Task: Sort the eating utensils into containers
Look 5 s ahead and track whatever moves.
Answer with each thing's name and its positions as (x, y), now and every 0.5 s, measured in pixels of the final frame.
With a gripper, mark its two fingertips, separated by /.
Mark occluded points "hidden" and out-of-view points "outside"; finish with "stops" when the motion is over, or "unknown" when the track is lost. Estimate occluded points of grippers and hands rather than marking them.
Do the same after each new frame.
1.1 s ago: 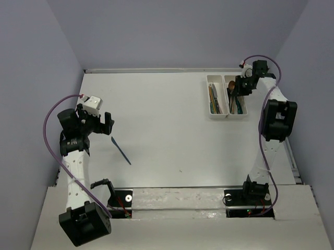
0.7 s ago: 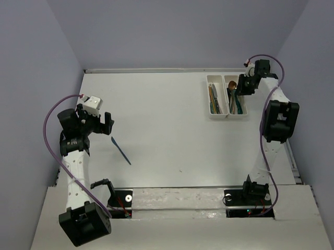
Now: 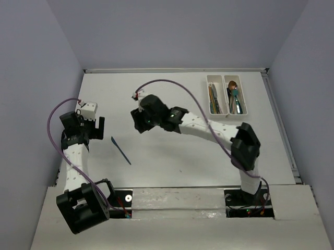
blue knife: (121, 150) (121, 150) (121, 150) (123, 149) (148, 162) (155, 167) (153, 167) (154, 166) (160, 156) (181, 124) (213, 86)
robot's left gripper: (84, 127)/(102, 130) (79, 134)/(97, 136) (78, 132)/(97, 134) (75, 129)/(95, 132) (76, 130)/(95, 132) (76, 130)/(95, 133) (77, 131)/(96, 133) (77, 132)/(96, 135) (78, 133)/(97, 136) (79, 135)/(98, 138) (80, 137)/(98, 141)
robot's right gripper: (136, 127)/(144, 122) (115, 152)/(121, 146) (122, 158)/(127, 153) (127, 156)/(127, 156) (161, 172)/(161, 172) (155, 172)/(158, 170) (156, 170)/(156, 170) (157, 168)/(157, 168) (160, 162)/(160, 162) (182, 122)/(182, 122) (214, 92)/(214, 92)

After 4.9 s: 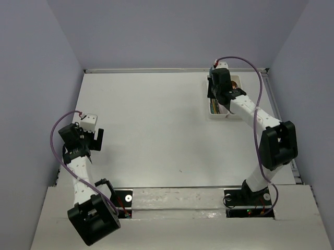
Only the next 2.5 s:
blue knife: (212, 84) (216, 97) stops
robot's left gripper: (80, 137)/(98, 140) (80, 140)/(98, 143) (80, 140)/(98, 144) (80, 132)/(98, 135) (81, 121)/(100, 122) (81, 120)/(100, 122)
robot's right gripper: (212, 91)/(212, 91) (218, 100)/(218, 100) (221, 92)/(229, 93) (261, 117)/(273, 126) (260, 127)/(271, 139) (259, 121)/(270, 133)

